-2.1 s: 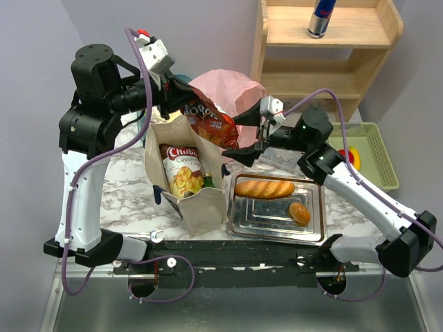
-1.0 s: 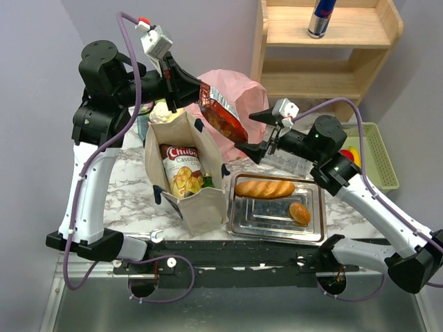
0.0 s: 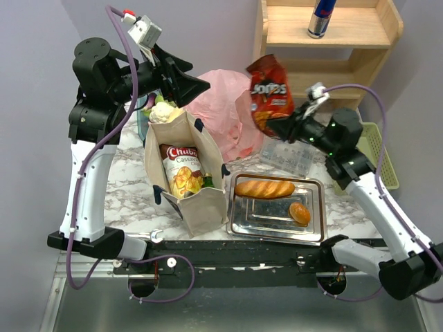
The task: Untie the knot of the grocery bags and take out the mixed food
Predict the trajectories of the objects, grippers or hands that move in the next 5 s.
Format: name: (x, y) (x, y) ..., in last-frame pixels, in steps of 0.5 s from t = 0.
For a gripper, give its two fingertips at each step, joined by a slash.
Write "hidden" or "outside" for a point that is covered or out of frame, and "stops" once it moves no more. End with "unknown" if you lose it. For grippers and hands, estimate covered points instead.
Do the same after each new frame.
red Doritos bag: (271, 96) (291, 92) (295, 79) (292, 70) (290, 70) (292, 73) (293, 74) (291, 73) (290, 73) (290, 74) (293, 77)
robot's left gripper: (193, 65)/(209, 82) (192, 76)/(209, 92) (188, 85)/(205, 103) (187, 88)/(204, 106) (186, 91)/(204, 108) (187, 92)/(204, 109) (188, 95)/(205, 111) (188, 96)/(205, 112) (188, 100)/(205, 116) (185, 105)/(203, 123) (179, 128)/(196, 148)
robot's right gripper: (268, 121)/(272, 119) (289, 111)/(291, 113) (289, 83)/(290, 85) (287, 78)/(288, 81) (280, 78)/(282, 83) (289, 79)/(299, 91) (299, 86)/(310, 97) (297, 76)/(308, 83) (292, 74)/(302, 78) (286, 83)/(301, 86) (288, 85)/(306, 86)

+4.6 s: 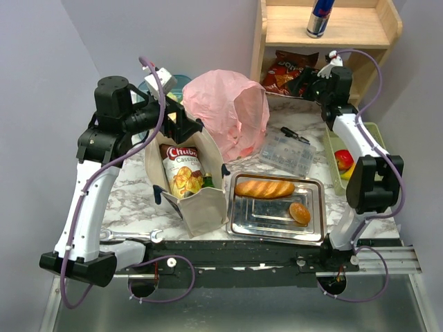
white and brown cassava chips bag: (183, 172) (183, 172) (183, 172) (183, 172) (183, 172) (183, 172) (184, 172) (191, 169) (197, 146) (204, 124) (211, 111)
green glass bottle: (209, 192) (209, 192) (209, 192) (209, 192) (209, 192) (209, 192) (209, 192) hidden (201, 198) stops
robot's left gripper: (184, 108)/(202, 125) (179, 128)/(196, 148) (179, 128)/(196, 147) (179, 129)/(196, 147) (180, 129)/(197, 147) (176, 139)/(180, 166) (189, 163)/(177, 185) (189, 162)/(189, 162) (188, 137)/(188, 137) (194, 94)/(194, 94) (203, 96)/(203, 96)
robot's right gripper: (286, 84)/(302, 88) (289, 86)/(306, 87) (285, 85)/(301, 87) (285, 81)/(303, 83) (293, 78)/(314, 81) (293, 83)/(316, 79) (290, 99)/(311, 96) (290, 101)/(311, 96) (276, 110)/(290, 98) (250, 113)/(258, 84) (223, 138)/(227, 103)

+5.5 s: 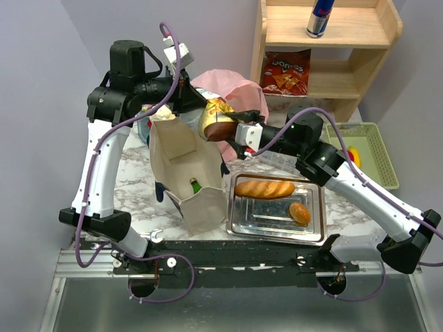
white and brown cassava chips bag: (214, 115) (220, 111) (280, 95) (323, 82) (334, 70) (330, 69) (331, 71) stops
robot's left gripper: (208, 102)/(208, 102) (189, 82)/(204, 101) (187, 78)/(204, 99) (190, 85)/(206, 104) (189, 86)/(205, 106) (188, 88)/(204, 109) (185, 94)/(201, 115) (184, 99)/(200, 120) (181, 106)/(197, 127) (175, 148)/(186, 172) (199, 194)/(194, 222)
robot's right gripper: (221, 135)/(224, 115) (238, 123)/(240, 120) (296, 117)/(298, 114) (317, 99)/(319, 96) (339, 74)/(340, 72) (326, 88)/(338, 66) (327, 103)/(339, 78) (333, 99)/(346, 76) (335, 106)/(348, 82) (291, 124)/(305, 105) (216, 145)/(226, 129)

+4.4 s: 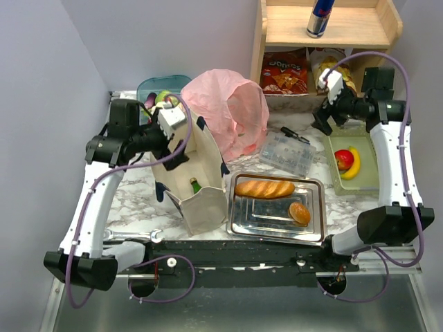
green glass bottle: (201, 198) (200, 199) (198, 200) (197, 199) (195, 194) (193, 189) (193, 188) (192, 191) (188, 188) (190, 179) (191, 176)
beige canvas tote bag: (189, 175) (186, 177) (183, 178) (181, 180) (180, 181) (178, 183) (177, 185) (172, 190) (174, 179) (176, 168) (176, 163)
robot's left gripper: (175, 136)/(189, 158) (193, 191)/(190, 218) (200, 182)/(198, 211) (170, 145)/(184, 169) (140, 125)/(156, 137) (140, 150)/(140, 150) (144, 195)/(154, 207) (145, 161)/(155, 185) (176, 179)/(177, 194) (188, 171)/(188, 189) (189, 177)/(187, 195)
robot's right gripper: (311, 124)/(325, 104) (230, 141)/(239, 126) (202, 156)/(212, 138) (188, 151)/(197, 130) (200, 160)/(200, 159) (202, 155)/(202, 154) (196, 166)/(196, 166) (182, 147)/(182, 146) (186, 140)/(186, 139) (188, 142)/(188, 142) (189, 137)/(189, 136)

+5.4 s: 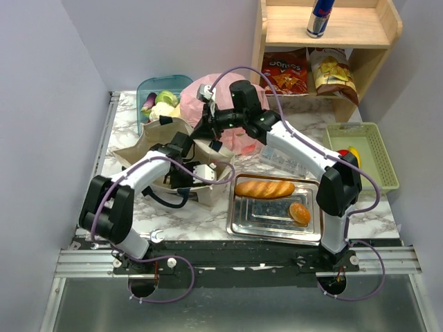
green glass bottle: (191, 176) (184, 166) (178, 154) (181, 149) (184, 144) (186, 138) (188, 132) (198, 103) (283, 45) (362, 16) (360, 13)
robot's left gripper: (185, 180)/(184, 192) (172, 161)/(172, 174) (165, 146)/(164, 159) (166, 137)/(163, 149) (170, 132)/(166, 143) (170, 132)/(165, 142) (142, 98)/(155, 124) (114, 86)/(147, 103) (137, 100)/(165, 116) (147, 101)/(173, 116) (147, 99)/(173, 114)
robot's right gripper: (190, 136)/(190, 136) (191, 141)/(191, 140) (190, 150)/(193, 136) (188, 143)/(190, 121) (179, 160)/(176, 134) (176, 158)/(175, 138) (177, 155)/(182, 137) (183, 117)/(192, 103) (276, 42)/(295, 36) outside (351, 3)/(374, 8)

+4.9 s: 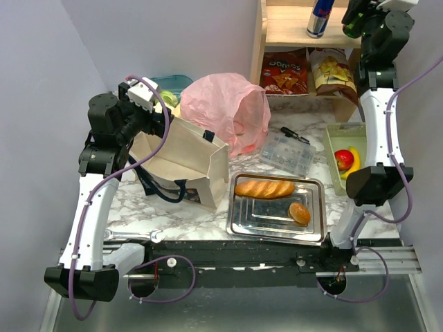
pink plastic bag: (226, 114) (226, 114) (226, 114) (226, 114) (226, 114) (226, 114) (226, 114) (231, 119) (225, 99) (211, 95) (216, 103)
robot's left gripper: (147, 100)/(173, 115) (146, 98)/(173, 113) (147, 98)/(173, 114) (147, 101)/(173, 116) (148, 104)/(173, 119) (148, 100)/(173, 116) (183, 74)/(202, 95) (198, 107)/(204, 111) (214, 85)/(214, 86) (228, 106)/(228, 106) (229, 104)/(229, 111)
robot's right gripper: outside/(377, 5) (351, 1)/(375, 6) outside/(371, 2) outside outside outside (302, 79)/(324, 68) (277, 94)/(295, 78) (229, 104)/(241, 80) (203, 121)/(209, 89) (202, 107)/(202, 104)

